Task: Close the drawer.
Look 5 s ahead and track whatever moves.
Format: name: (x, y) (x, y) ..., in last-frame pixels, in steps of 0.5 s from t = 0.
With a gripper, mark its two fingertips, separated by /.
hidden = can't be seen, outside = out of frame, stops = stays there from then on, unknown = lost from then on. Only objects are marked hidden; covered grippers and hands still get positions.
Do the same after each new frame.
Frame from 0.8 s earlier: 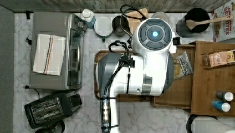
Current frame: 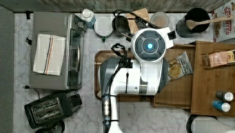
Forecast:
wooden drawer with black handle: (175, 75) (175, 75) (175, 75) (175, 75) (175, 75) (175, 75) (180, 76) (191, 76) (204, 77) (207, 77) (207, 77)
small bag of potato chips: (176, 68) (176, 68) (176, 68) (176, 68) (176, 68) (176, 68) (181, 69) hidden hidden hidden hidden
gripper: (142, 46)/(139, 44) (140, 55)/(137, 55) (139, 58)/(136, 58) (137, 60)/(134, 60) (136, 67)/(133, 66) (141, 69)/(138, 69) (149, 72)/(146, 72) (160, 72)/(157, 72) (177, 73)/(174, 72) (180, 72)/(177, 72) (180, 72)/(177, 72)

